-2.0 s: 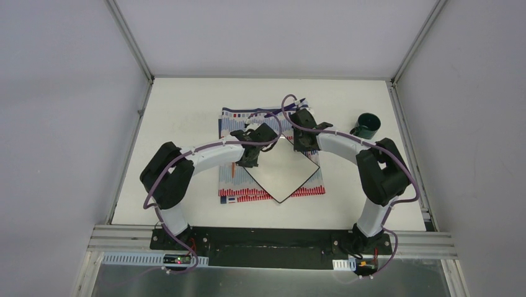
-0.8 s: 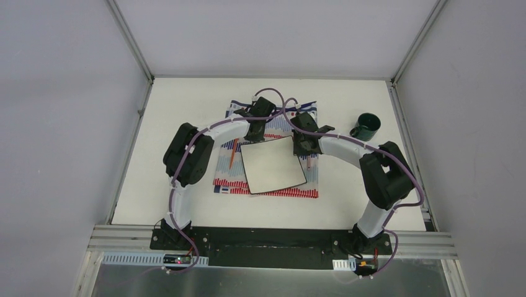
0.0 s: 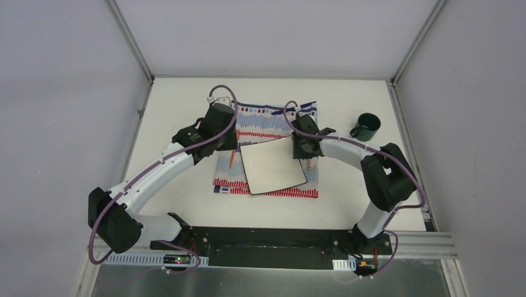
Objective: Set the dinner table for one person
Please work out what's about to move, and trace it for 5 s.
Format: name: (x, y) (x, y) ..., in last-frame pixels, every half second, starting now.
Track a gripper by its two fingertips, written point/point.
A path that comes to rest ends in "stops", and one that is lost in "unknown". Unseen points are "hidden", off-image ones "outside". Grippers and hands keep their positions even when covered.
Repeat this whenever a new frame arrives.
white square plate: (274, 165) (274, 165) (274, 165) (274, 165) (275, 164) (275, 162) (276, 160) (276, 160) (276, 159) (277, 156) (277, 152)
robot's left gripper: (239, 141)/(240, 141) (243, 161)/(249, 160) (247, 167)/(254, 166) (254, 168)/(259, 166) (255, 165)/(255, 165) (257, 161)/(257, 161) (258, 157)/(258, 157) (259, 155)/(259, 155) (259, 154)/(259, 154) (260, 148)/(260, 148) (269, 125)/(269, 125)

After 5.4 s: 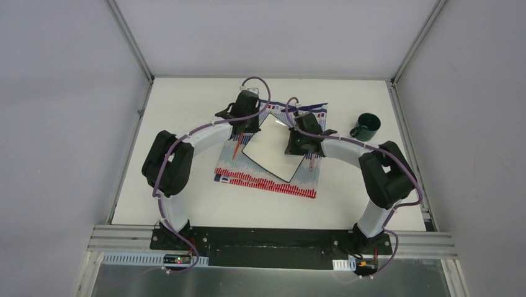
robot's left gripper: (267, 128)/(267, 128) (272, 148)/(272, 148) (272, 150)/(272, 150) (267, 162)/(267, 162) (268, 165)/(268, 165) (267, 169)/(267, 169) (268, 171)/(268, 171) (268, 171)/(268, 171) (268, 171)/(268, 171) (262, 162)/(262, 162) (254, 170)/(254, 170)
robot's right gripper: (286, 153)/(286, 153) (282, 154)/(282, 154) (290, 157)/(290, 157) (304, 158)/(304, 158) (305, 160)/(305, 160) (304, 159)/(304, 159) (300, 152)/(300, 152) (297, 147)/(297, 147) (296, 146)/(296, 146) (298, 147)/(298, 147) (308, 135)/(308, 135)

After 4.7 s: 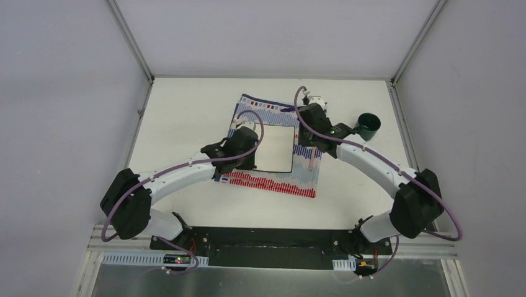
robot's left gripper: (260, 164)/(260, 164) (249, 171)/(249, 171) (247, 175)/(247, 175) (247, 170)/(247, 170) (245, 171)/(245, 171) (243, 165)/(243, 165) (243, 165)/(243, 165) (236, 146)/(236, 146) (235, 142)/(235, 142) (230, 146)/(230, 146) (230, 146)/(230, 146)
robot's right gripper: (302, 138)/(302, 138) (311, 135)/(311, 135) (314, 135)/(314, 135) (315, 137)/(315, 137) (315, 138)/(315, 138) (315, 138)/(315, 138) (314, 138)/(314, 138) (305, 135)/(315, 135) (297, 110)/(307, 111) (296, 104)/(306, 105) (295, 96)/(298, 97)

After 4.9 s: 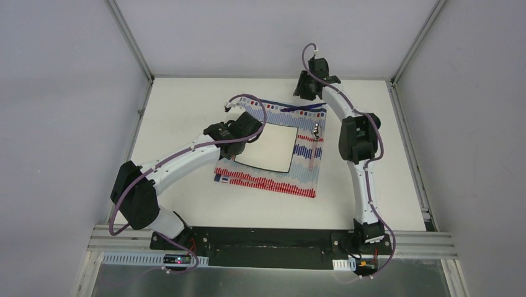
dark blue knife: (304, 107) (304, 107) (301, 107) (298, 106) stops
robot's right gripper: (295, 95)/(301, 97) (292, 103)/(292, 103) (292, 107)/(292, 107) (295, 113)/(295, 113) (300, 117)/(300, 117) (300, 114)/(300, 114) (288, 99)/(288, 99) (282, 106)/(282, 106) (282, 106)/(282, 106) (285, 105)/(285, 105) (294, 104)/(294, 104)

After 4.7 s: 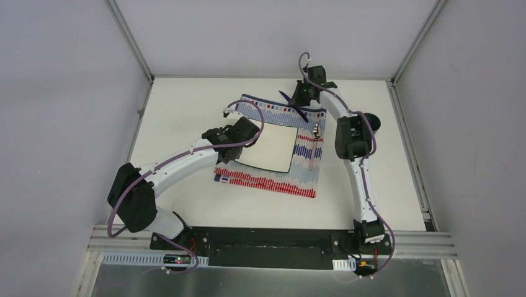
dark blue knife: (293, 106) (298, 106) (304, 108) (305, 108) (306, 108) (306, 108) (306, 108) (305, 108) (302, 107) (299, 107) (298, 107)
robot's right gripper: (291, 104)/(291, 104) (295, 104)/(295, 104) (302, 105)/(302, 105) (302, 105)/(302, 105) (303, 105)/(303, 105) (302, 100)/(302, 100) (295, 106)/(295, 106) (293, 108)/(293, 108) (297, 113)/(297, 113) (300, 114)/(300, 114) (294, 111)/(300, 112)

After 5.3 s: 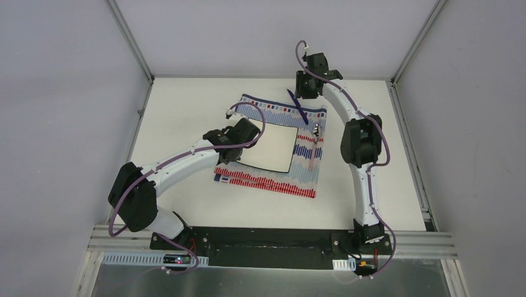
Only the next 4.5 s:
dark blue knife: (298, 107) (298, 107) (298, 107) (298, 107) (298, 107) (298, 107) (298, 108) (299, 113) (301, 127) (304, 143)
robot's right gripper: (297, 97)/(304, 97) (300, 107)/(308, 107) (299, 111)/(306, 111) (300, 111)/(302, 111) (296, 111)/(302, 111) (298, 112)/(302, 111) (298, 113)/(301, 112) (301, 118)/(301, 118) (306, 131)/(306, 131) (304, 148)/(304, 148)

